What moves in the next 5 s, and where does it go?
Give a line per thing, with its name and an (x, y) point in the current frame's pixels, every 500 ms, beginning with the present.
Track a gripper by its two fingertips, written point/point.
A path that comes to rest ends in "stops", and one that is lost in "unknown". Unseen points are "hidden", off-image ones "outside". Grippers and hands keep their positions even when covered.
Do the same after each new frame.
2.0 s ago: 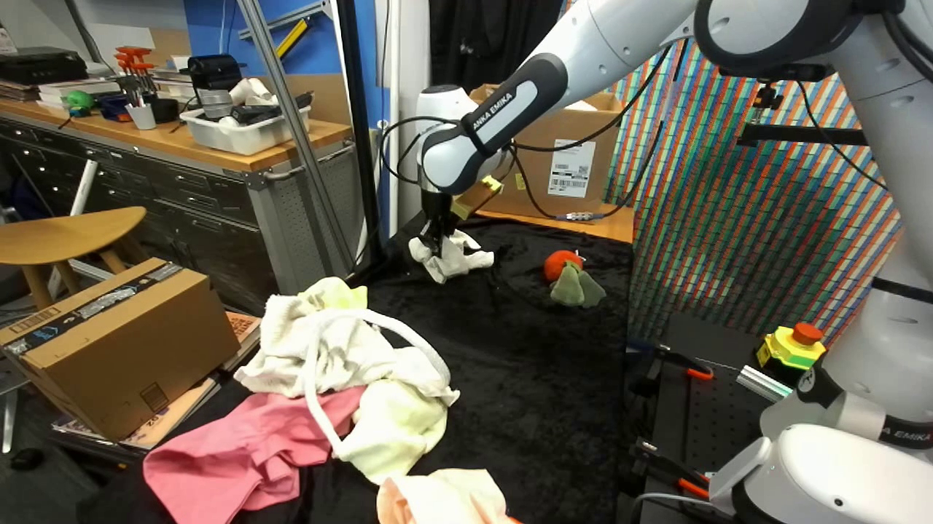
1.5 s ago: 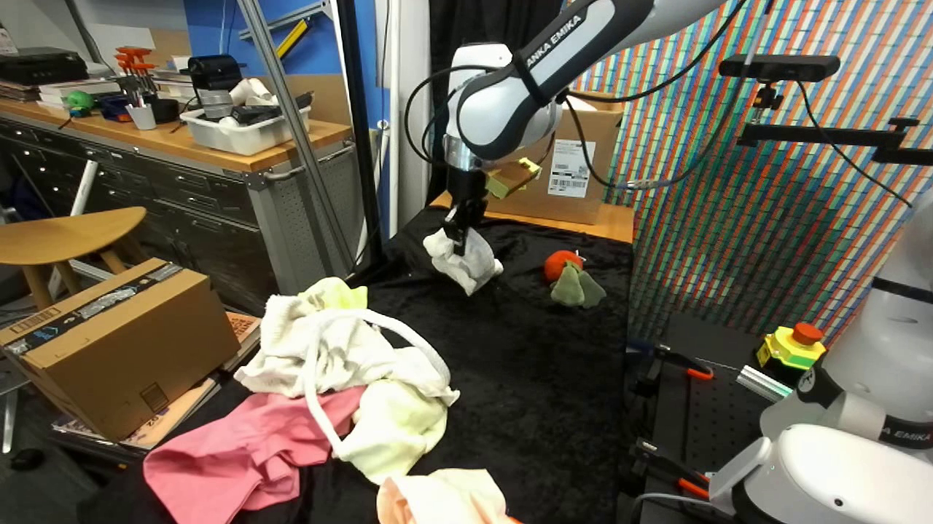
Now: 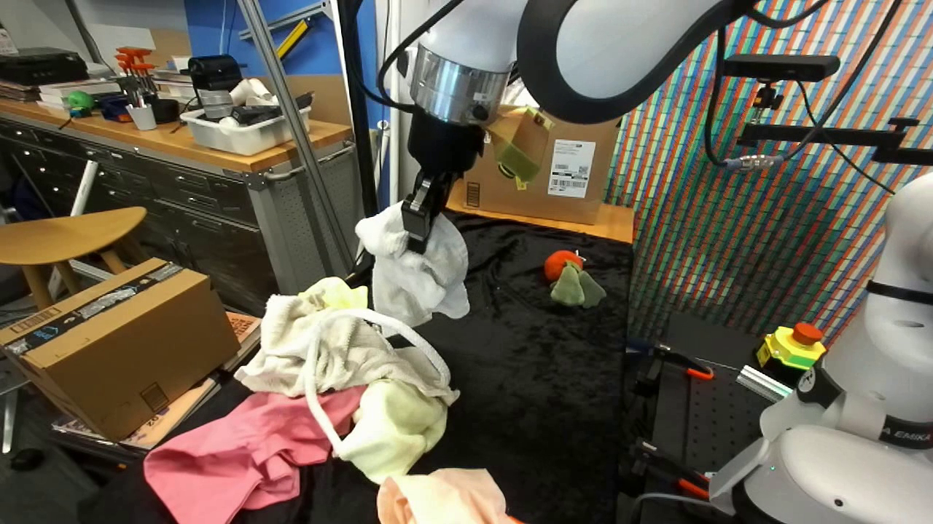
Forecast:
white towel: (414, 263) (399, 308) (388, 351) (386, 364) (386, 370) (389, 378) (385, 374) (376, 364) stops
gripper: (419, 241)/(417, 246) (401, 291)/(398, 297) (390, 334)/(387, 341) (387, 346)/(385, 353) (385, 346)/(381, 353) (383, 367)/(376, 379) (387, 320)/(358, 362) (401, 247)/(360, 286) (473, 226)/(436, 254) (538, 220)/(501, 239) (578, 222)/(541, 236)

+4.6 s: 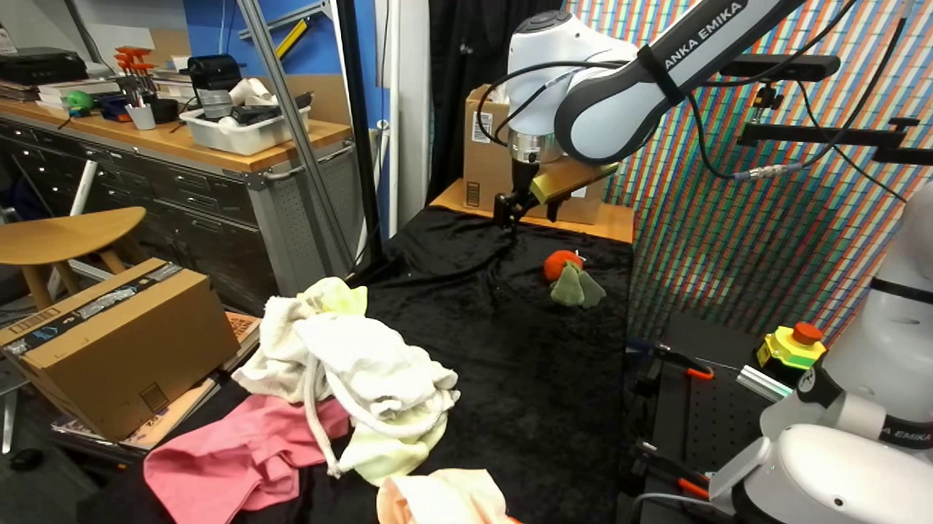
red plush radish with green leaves: (571, 279) (571, 279) (571, 279) (571, 279) (571, 279) (571, 279) (571, 278) (570, 278) (560, 274) (532, 259) (488, 265)
gripper: (548, 219)/(512, 237) (582, 224)/(545, 238) (586, 244)/(550, 259) (588, 258)/(554, 273) (586, 260)/(552, 274) (577, 260)/(544, 273) (569, 265)/(548, 274) (557, 266)/(552, 269) (546, 261)/(542, 263) (515, 241)/(512, 244) (468, 246)/(465, 250)

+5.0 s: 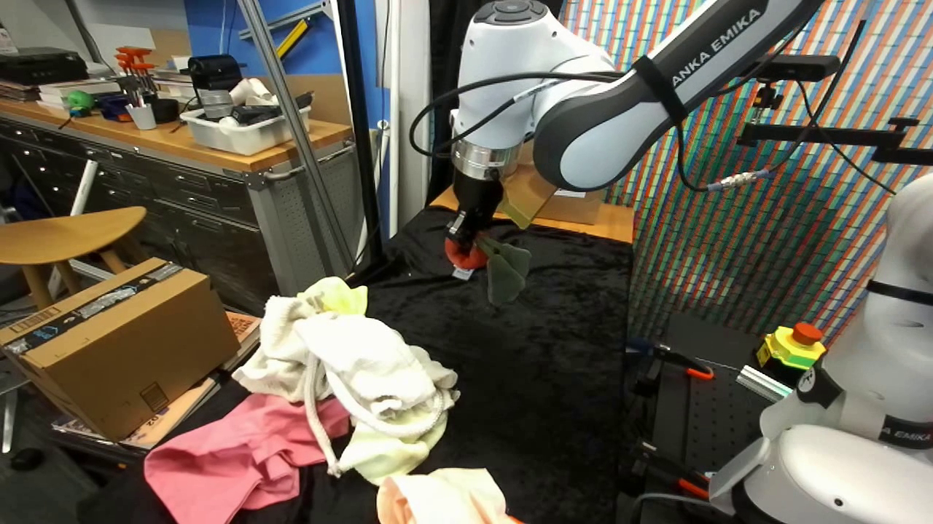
white towel: (373, 365) (373, 365) (373, 365) (373, 365) (381, 362) (392, 357) (401, 353) (402, 351) (404, 343) stops
red plush radish with green leaves: (488, 265) (445, 277) (400, 314) (355, 363) (348, 384) (360, 390) (371, 396) (377, 400) stops
gripper: (468, 246)/(465, 250) (419, 254)/(415, 259) (368, 272)/(364, 278) (319, 324)/(314, 330) (294, 384)/(289, 392) (343, 375)/(339, 381) (360, 351)/(355, 356) (363, 352)/(347, 372) (355, 329)/(314, 378) (363, 300)/(320, 349) (419, 294)/(385, 343)

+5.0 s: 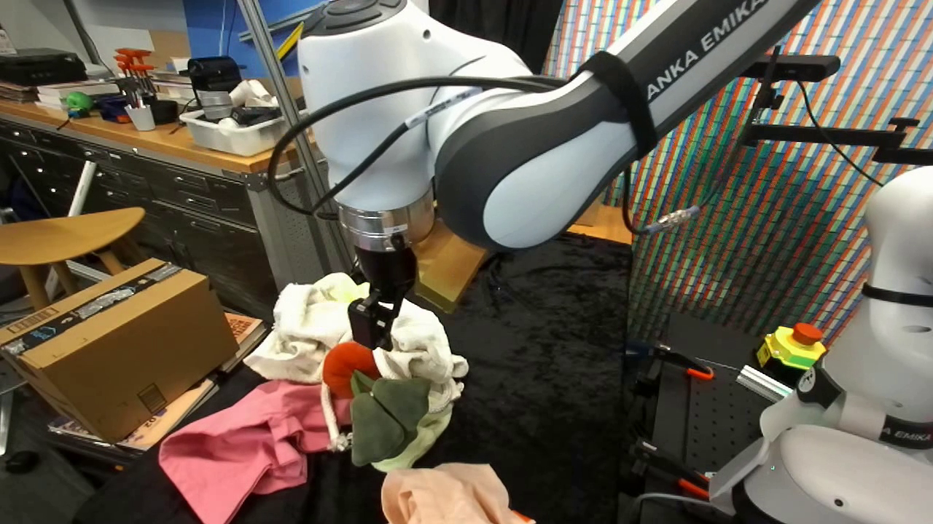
gripper: (419, 294)/(385, 343) (486, 298)/(462, 348) (536, 327)/(523, 380) (543, 369)/(529, 428) (522, 408)/(501, 469) (506, 455)/outside (505, 503)/outside (484, 519)/outside outside outside outside

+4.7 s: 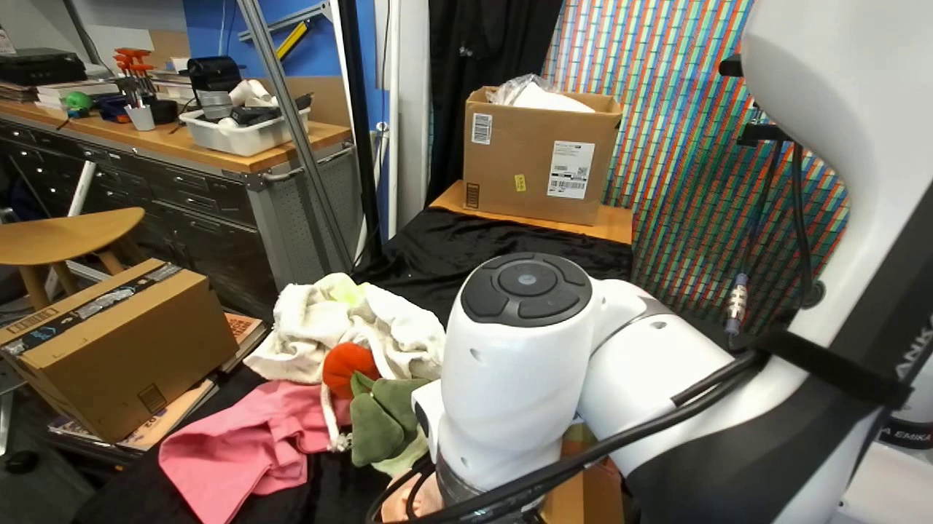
peach cloth with orange patch: (449, 507) (442, 507) (414, 494) (372, 450) (342, 375) (332, 350) (329, 360) (336, 347) stops
gripper: outside outside outside (395, 421)/(390, 429) (371, 300)/(365, 305) (355, 296)/(349, 300) (347, 315)/(342, 319) (359, 290)/(354, 294) (361, 294)/(356, 298) (362, 294)/(345, 312) (373, 260)/(337, 293)

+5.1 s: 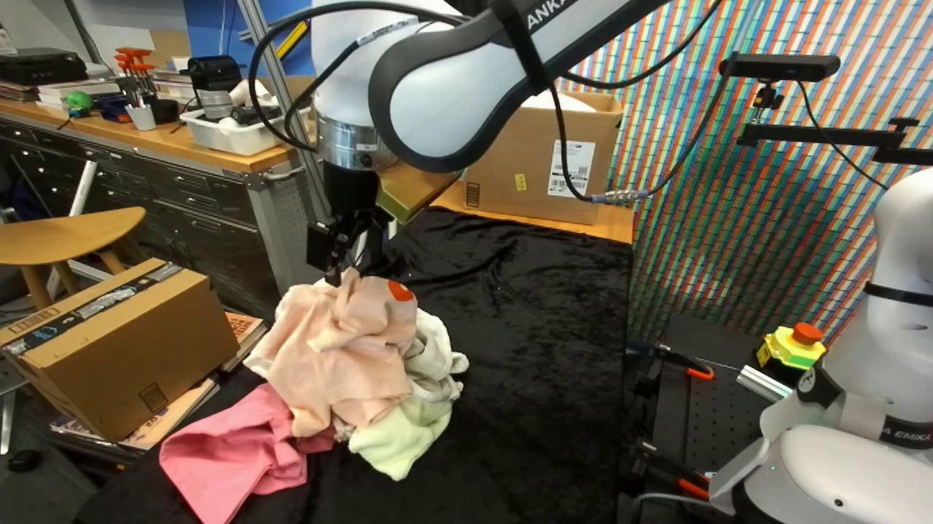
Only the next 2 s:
gripper: (372, 249)/(334, 281) (411, 207)/(376, 237) (513, 186)/(486, 220) (606, 199)/(583, 238) (663, 194)/(641, 231)

